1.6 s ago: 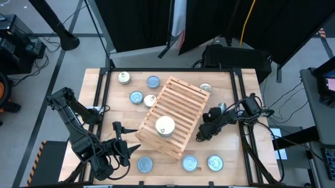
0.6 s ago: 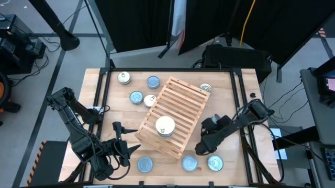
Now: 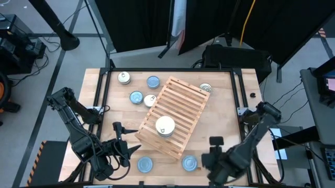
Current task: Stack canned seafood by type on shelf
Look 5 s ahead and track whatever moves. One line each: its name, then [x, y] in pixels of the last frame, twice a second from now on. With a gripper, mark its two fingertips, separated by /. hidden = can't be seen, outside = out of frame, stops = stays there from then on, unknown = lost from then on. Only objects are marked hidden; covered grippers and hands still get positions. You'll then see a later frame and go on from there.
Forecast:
blue-lidded tuna can: hidden hidden [183, 120] [180, 119] [179, 116] [181, 118] [181, 118] [181, 118] [180, 117] [176, 115] [176, 115]
robot's right gripper: [211, 159]/[211, 153] [197, 139]/[196, 134] [190, 123]/[188, 120] [184, 120]/[181, 115] [184, 122]/[181, 113] [187, 127]/[185, 116] [192, 124]/[194, 115] [193, 122]/[193, 122] [189, 121]/[189, 121] [185, 122]/[185, 122] [198, 161]/[198, 161]

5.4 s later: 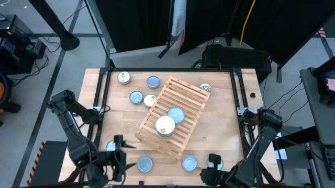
robot's left gripper: [136, 148]/[136, 164] [139, 163]/[138, 178] [141, 167]/[141, 182] stops
robot's right gripper: [200, 173]/[200, 173] [197, 171]/[197, 171] [198, 165]/[198, 165] [198, 166]/[198, 166] [198, 165]/[198, 165] [198, 165]/[198, 165] [198, 165]/[198, 165] [200, 165]/[200, 165] [203, 167]/[203, 167] [201, 172]/[200, 168] [196, 172]/[191, 159]

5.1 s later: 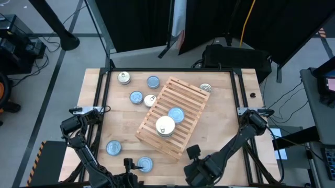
blue-lidded tuna can: hidden hidden hidden [193, 161] [200, 112] [201, 91] [190, 100] [179, 109] [177, 111] stops
robot's left gripper: [143, 168]/[143, 182] [144, 166]/[145, 180] [145, 163]/[146, 176] stops
robot's right gripper: [197, 170]/[192, 158] [196, 170]/[193, 163] [195, 177]/[193, 171] [195, 173]/[192, 167] [206, 95]/[207, 88] [199, 95]/[201, 91] [186, 103]/[187, 100] [180, 111]/[181, 108] [179, 113]/[181, 110] [178, 117]/[182, 109] [179, 121]/[183, 112]

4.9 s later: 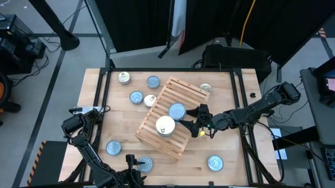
robot's left gripper: [145, 163]/[146, 176] [145, 163]/[146, 176] [145, 163]/[146, 176] [145, 163]/[146, 176] [146, 162]/[147, 176] [145, 163]/[146, 176] [145, 163]/[146, 176] [135, 163]/[135, 172] [136, 165]/[136, 165] [138, 167]/[138, 167] [139, 166]/[139, 166]
robot's right gripper: [179, 121]/[183, 112] [180, 124]/[185, 113] [182, 127]/[185, 114] [183, 129]/[186, 115] [185, 129]/[187, 116] [185, 129]/[186, 116] [184, 130]/[185, 117] [193, 149]/[193, 135] [195, 152]/[194, 138] stops

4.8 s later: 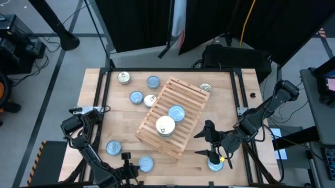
blue-lidded tuna can: [146, 164] [146, 164] [142, 164] [142, 164] [140, 164] [137, 165] [133, 165] [133, 163] [133, 161] [133, 158] [133, 156]
robot's left gripper: [139, 167]/[139, 167] [139, 166]/[139, 166] [137, 168]/[137, 168] [135, 167]/[135, 167] [133, 168]/[133, 168] [131, 166]/[131, 166] [126, 164]/[126, 164] [124, 172]/[126, 176] [126, 163]/[135, 172] [124, 157]/[134, 165] [126, 154]/[133, 162]

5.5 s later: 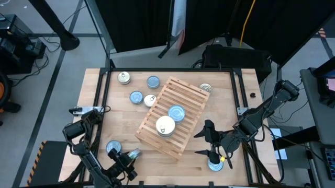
blue-lidded tuna can: [133, 155] [133, 163] [149, 170] [161, 115] [170, 112] [179, 108] [183, 106] [183, 106] [183, 105] [184, 107] [183, 110]
robot's left gripper: [129, 152]/[135, 158] [130, 161]/[133, 166] [146, 167]/[147, 174] [159, 113]/[159, 119] [174, 100]/[172, 106] [181, 100]/[179, 108] [184, 104]/[181, 111] [185, 103]/[182, 110] [181, 96]/[178, 107] [163, 92]/[162, 105] [157, 93]/[157, 106]
robot's right gripper: [195, 152]/[194, 138] [195, 152]/[194, 137] [195, 152]/[194, 138] [196, 151]/[195, 136] [191, 125]/[195, 111] [190, 117]/[197, 102] [186, 113]/[192, 98] [185, 109]/[188, 102] [185, 109]/[187, 103] [188, 111]/[189, 105] [185, 112]/[185, 107]

